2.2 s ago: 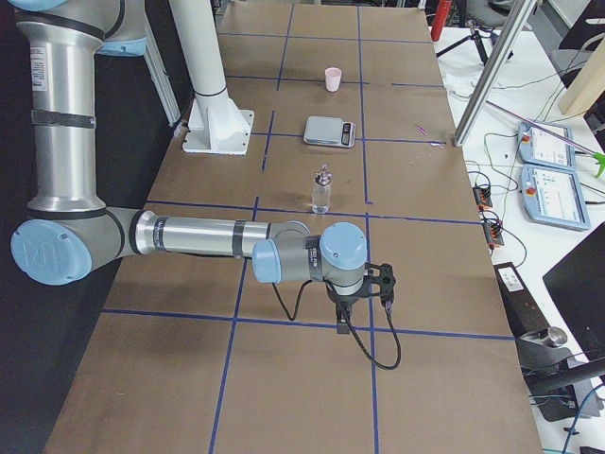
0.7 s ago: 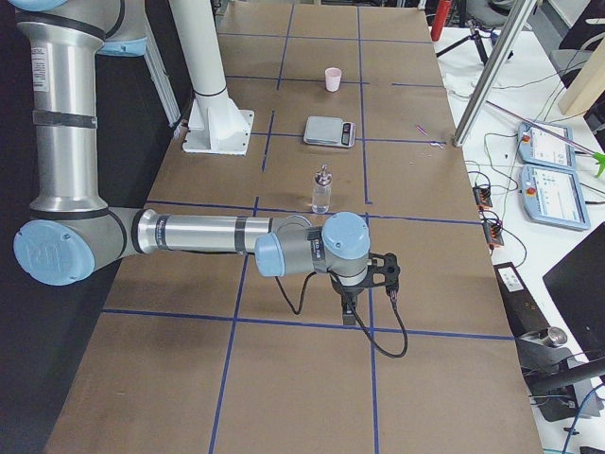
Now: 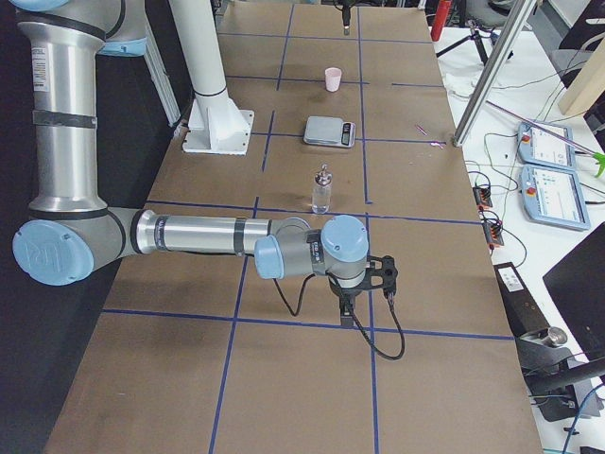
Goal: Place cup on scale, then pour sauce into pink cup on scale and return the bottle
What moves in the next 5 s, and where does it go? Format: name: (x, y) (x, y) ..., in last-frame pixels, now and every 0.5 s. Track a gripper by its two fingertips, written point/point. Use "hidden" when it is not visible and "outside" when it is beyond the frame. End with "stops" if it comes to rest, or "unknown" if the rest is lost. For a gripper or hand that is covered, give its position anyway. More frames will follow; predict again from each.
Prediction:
pink cup: (333, 79) (333, 79) (333, 79) (333, 79) (333, 79) (333, 79) (332, 78) (331, 75) (331, 86) (332, 99) (333, 111)
robot's left gripper: (346, 30)/(346, 36) (336, 51)/(338, 59) (334, 58)/(335, 66) (331, 63)/(332, 72) (331, 67)/(332, 76) (331, 69)/(331, 77) (330, 75)/(330, 77) (330, 69)/(330, 69) (332, 65)/(332, 65) (330, 88)/(330, 88) (328, 109)/(328, 109)
robot's right gripper: (347, 285)/(348, 319) (347, 281)/(347, 315) (348, 280)/(349, 314) (349, 280)/(349, 313) (349, 279)/(350, 313) (349, 280)/(350, 313) (349, 279)/(350, 313) (352, 277)/(353, 310) (353, 275)/(354, 308) (353, 271)/(355, 304) (354, 269)/(355, 303)

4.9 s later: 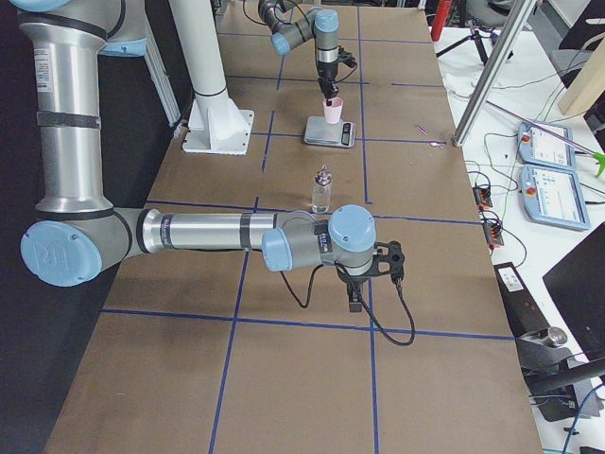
robot's left gripper: (328, 108)/(328, 108) (326, 112)/(326, 112) (323, 114)/(324, 115) (321, 112)/(324, 116) (315, 94)/(321, 104) (323, 72)/(327, 80) (336, 47)/(340, 55) (348, 31)/(350, 40) (351, 23)/(351, 33) (350, 14)/(345, 25) (353, 3)/(346, 14)
robot's right gripper: (354, 269)/(355, 303) (354, 269)/(356, 302) (354, 269)/(356, 302) (356, 266)/(358, 299) (360, 247)/(363, 279) (342, 184)/(342, 213) (318, 144)/(313, 168) (301, 155)/(296, 175) (300, 170)/(297, 190) (309, 181)/(306, 200) (313, 184)/(311, 202)

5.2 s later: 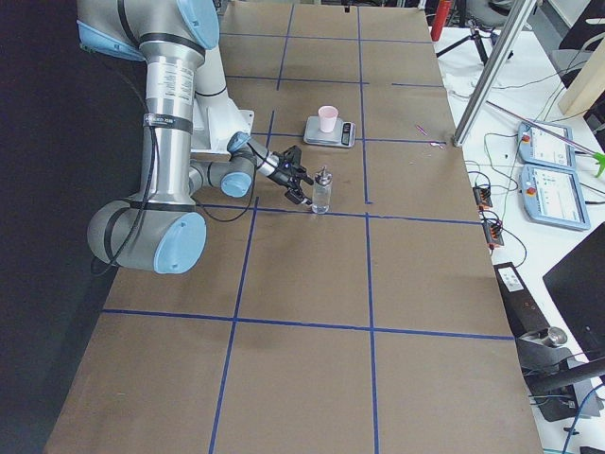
clear glass sauce bottle: (321, 192) (321, 192) (322, 192) (322, 192) (324, 190) (334, 174) (344, 144) (349, 124) (352, 106) (347, 110) (341, 115)
robot's left gripper: (353, 2)/(347, 13) outside/(348, 11) outside/(348, 11) outside/(348, 11) outside/(349, 11) outside/(349, 10) outside/(350, 1) outside outside outside/(352, 1) outside/(349, 0)
robot's right gripper: (314, 186)/(312, 204) (316, 187)/(315, 205) (321, 192)/(319, 209) (325, 191)/(324, 208) (330, 188)/(329, 201) (341, 172)/(341, 183) (350, 145)/(353, 154) (357, 121)/(362, 125) (355, 110)/(361, 110) (346, 113)/(351, 109) (344, 119)/(349, 112)

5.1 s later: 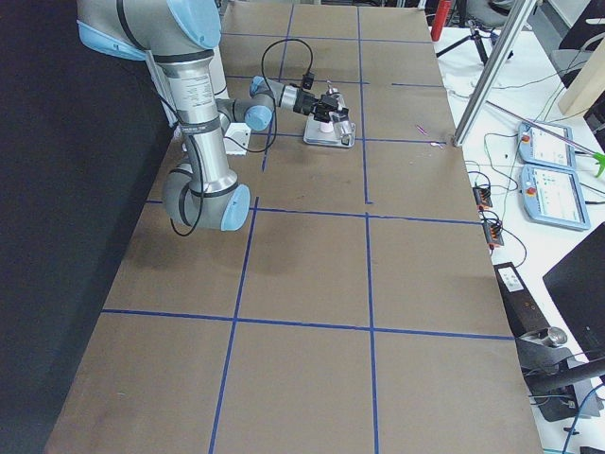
robot's right gripper: (344, 121)/(348, 114) (345, 128)/(350, 118) (347, 131)/(351, 119) (349, 126)/(353, 112) (350, 124)/(354, 109) (352, 121)/(355, 104) (353, 119)/(355, 101) (353, 119)/(355, 101) (352, 122)/(354, 107) stops

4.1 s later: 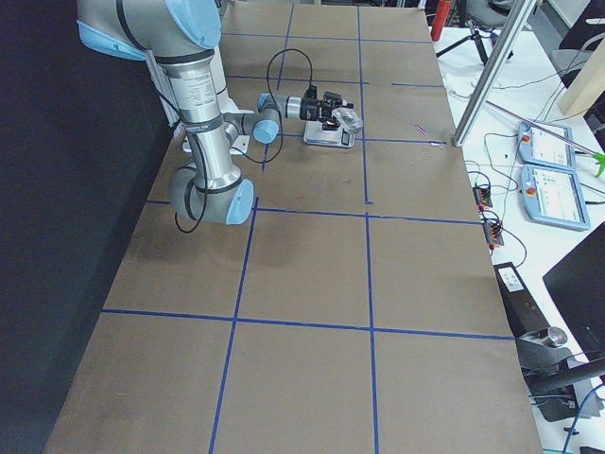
clear glass sauce bottle: (345, 117) (344, 113) (342, 109) (342, 115) (342, 129) (343, 144) (342, 160) (343, 177) (343, 182) (341, 185) (339, 187)
robot's right gripper: (352, 123)/(354, 108) (351, 122)/(353, 110) (349, 115)/(352, 108) (346, 109)/(349, 109) (350, 117)/(352, 124) (351, 143)/(352, 152) (349, 161)/(346, 173) (351, 177)/(347, 189) (352, 184)/(347, 197) (349, 183)/(344, 195) (347, 186)/(343, 199)

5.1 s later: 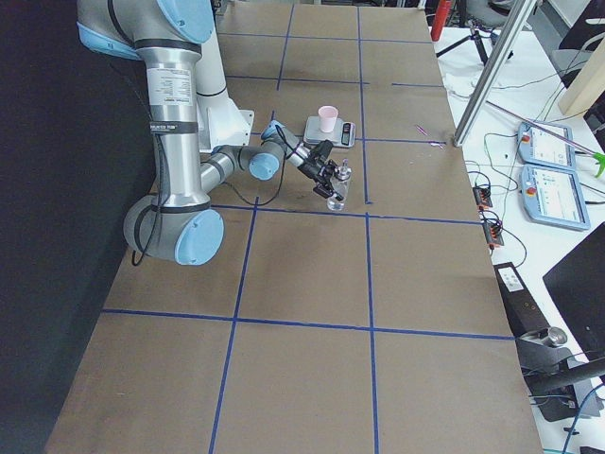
robot's right gripper: (347, 188)/(342, 200) (344, 193)/(339, 205) (343, 194)/(338, 206) (342, 196)/(338, 207) (343, 196)/(338, 207) (343, 194)/(337, 208) (342, 191)/(335, 208) (340, 191)/(333, 208) (335, 193)/(328, 210) (333, 191)/(326, 208) (325, 185)/(318, 202)

